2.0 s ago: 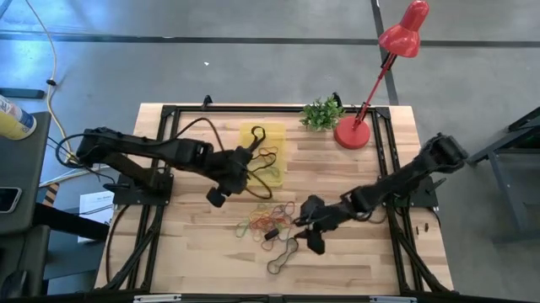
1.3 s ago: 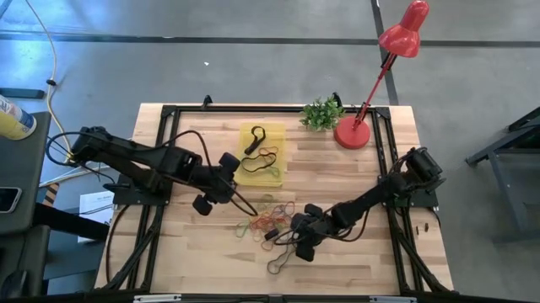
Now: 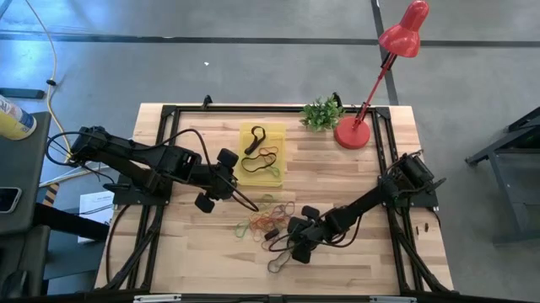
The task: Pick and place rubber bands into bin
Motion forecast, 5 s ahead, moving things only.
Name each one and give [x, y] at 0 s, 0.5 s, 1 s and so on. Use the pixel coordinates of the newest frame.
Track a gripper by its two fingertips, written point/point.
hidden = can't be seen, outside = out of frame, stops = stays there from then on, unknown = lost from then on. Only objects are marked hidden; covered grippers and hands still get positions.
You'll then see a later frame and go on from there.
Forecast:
black rubber band: [283, 255] [289, 249] [286, 197] [276, 165] [269, 160] stops
robot's left gripper: [237, 180]/[232, 189] [237, 179]/[232, 188] [237, 180]/[233, 189] [236, 178]/[234, 188] [241, 176]/[240, 186] [240, 180]/[239, 190] [247, 198]/[242, 206] [256, 218]/[250, 225] [265, 230]/[259, 238] [271, 233]/[270, 243] [268, 231]/[268, 240]
robot's right gripper: [293, 239]/[294, 235] [298, 230]/[298, 230] [291, 182]/[291, 182] [274, 148]/[274, 148] [268, 148]/[268, 148] [266, 151]/[269, 145] [275, 175]/[275, 164] [293, 203]/[293, 191] [306, 206]/[308, 194] [322, 207]/[322, 195] [323, 204]/[323, 193]

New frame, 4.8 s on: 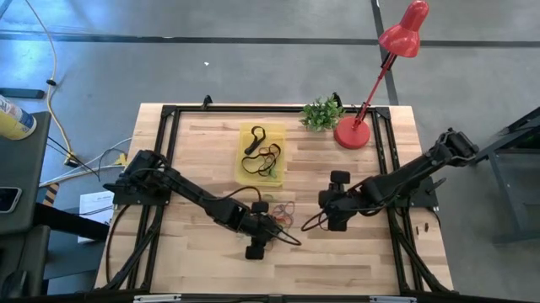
short thick black band: [272, 234] [272, 234] [272, 234] [273, 233] [272, 209] hidden hidden [263, 145] stops
robot's left gripper: [271, 232]/[270, 241] [269, 231]/[269, 240] [272, 232]/[271, 240] [275, 237]/[275, 238] [272, 211]/[272, 211] [263, 167]/[263, 167] [255, 147]/[255, 147] [254, 146]/[252, 152] [247, 169]/[243, 180] [244, 197]/[239, 209] [221, 190]/[219, 202]
robot's right gripper: [323, 206]/[324, 194] [321, 204]/[322, 192] [321, 203]/[322, 192] [321, 203]/[322, 192] [319, 202]/[321, 192] [307, 199]/[311, 190] [299, 189]/[303, 182] [298, 183]/[303, 176] [298, 185]/[302, 177] [286, 204]/[287, 196] [274, 209]/[277, 201]

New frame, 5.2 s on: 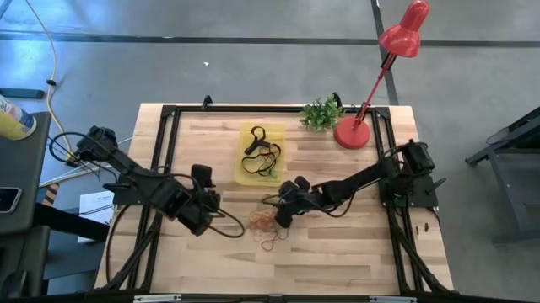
green rubber band: [265, 203] [265, 203] [265, 203] [265, 203] [265, 203] [265, 203] [266, 203] [267, 202] [269, 201] [272, 182] [270, 158]
robot's right gripper: [274, 204]/[278, 197] [272, 202]/[277, 198] [269, 199]/[274, 195] [271, 199]/[278, 195] [270, 198]/[276, 194] [268, 201]/[274, 197] [274, 204]/[276, 203] [275, 206]/[275, 206] [272, 201]/[272, 201] [269, 175]/[269, 175] [271, 151]/[271, 150]

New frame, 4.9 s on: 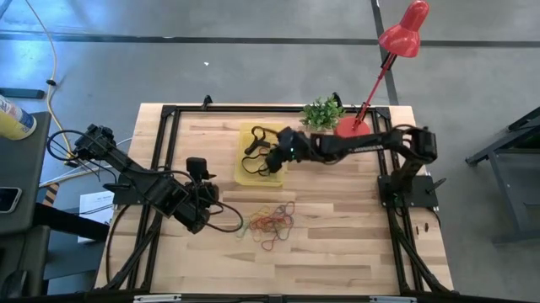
robot's left gripper: [216, 176]/[216, 189] [217, 175]/[219, 188] [226, 188]/[223, 201] [233, 209]/[228, 222] [238, 219]/[237, 231] [242, 216]/[243, 228] [245, 217]/[245, 226] [243, 218]/[244, 227] [244, 218]/[244, 226] [244, 218]/[244, 225] [245, 221]/[245, 221]
robot's right gripper: [271, 151]/[271, 151] [270, 154]/[274, 151] [267, 173]/[271, 164] [284, 192]/[285, 182] [301, 195]/[302, 185] [310, 196]/[311, 187] [314, 200]/[315, 191] stops

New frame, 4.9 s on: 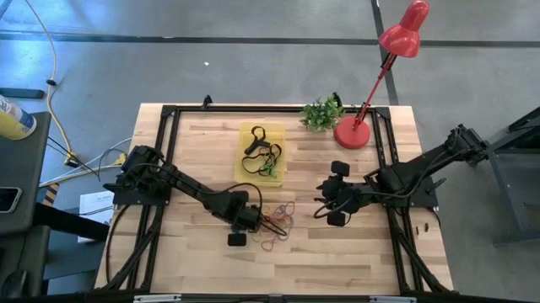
robot's left gripper: [245, 220]/[244, 222] [244, 220]/[244, 221] [250, 195]/[250, 195] [259, 153]/[259, 153] [261, 147]/[261, 147] [261, 144]/[258, 151] [250, 157]/[244, 167] [242, 172]/[236, 183] [228, 173]/[224, 184] [224, 172]/[221, 183] [224, 169]/[221, 181]
robot's right gripper: [315, 198]/[316, 190] [315, 197]/[316, 188] [314, 191]/[316, 183] [312, 189]/[315, 181] [309, 187]/[313, 179] [306, 184]/[310, 176] [301, 192]/[304, 185] [296, 208]/[297, 200] [284, 216]/[284, 208] [280, 214]/[281, 207] [280, 213]/[281, 206]

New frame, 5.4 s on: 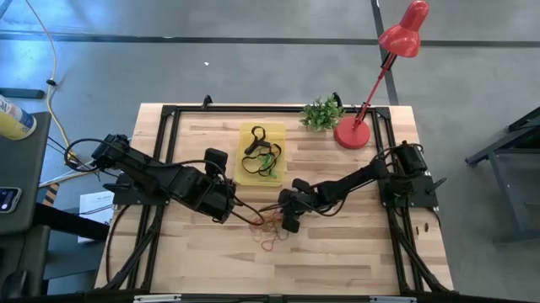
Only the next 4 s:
purple rubber band: hidden hidden [284, 210] [286, 208] [288, 206] [290, 204] [295, 199] [300, 203] [306, 217]
robot's right gripper: [281, 211]/[283, 206] [282, 210]/[282, 210] [280, 211]/[280, 211] [279, 201]/[279, 200] [286, 180]/[286, 179] [291, 190]/[291, 190] [295, 190]/[295, 190] [295, 192]/[295, 192] [303, 212]/[303, 212]

